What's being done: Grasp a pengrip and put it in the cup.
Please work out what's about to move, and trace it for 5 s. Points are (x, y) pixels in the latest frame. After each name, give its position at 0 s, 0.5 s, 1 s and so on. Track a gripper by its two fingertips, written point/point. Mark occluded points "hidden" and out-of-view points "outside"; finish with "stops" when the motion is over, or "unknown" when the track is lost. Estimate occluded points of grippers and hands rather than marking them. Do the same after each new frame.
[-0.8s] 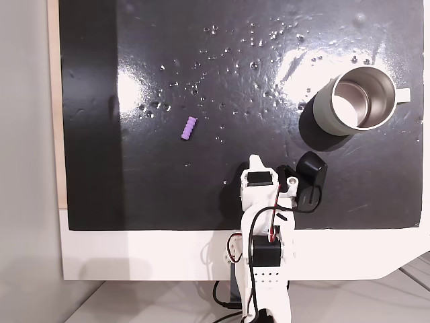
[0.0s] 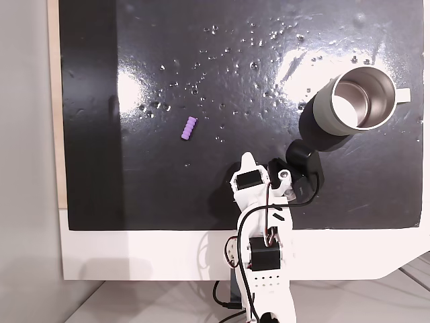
gripper: (252, 155)/(252, 155) (232, 142)/(232, 142) (214, 120)/(213, 118) (208, 115)/(197, 102) (203, 127)/(191, 117) (196, 133)/(183, 124) (195, 136)/(187, 132) (194, 136)/(193, 136) (231, 135)/(231, 134) (320, 135)/(320, 134) (371, 111)/(371, 111)

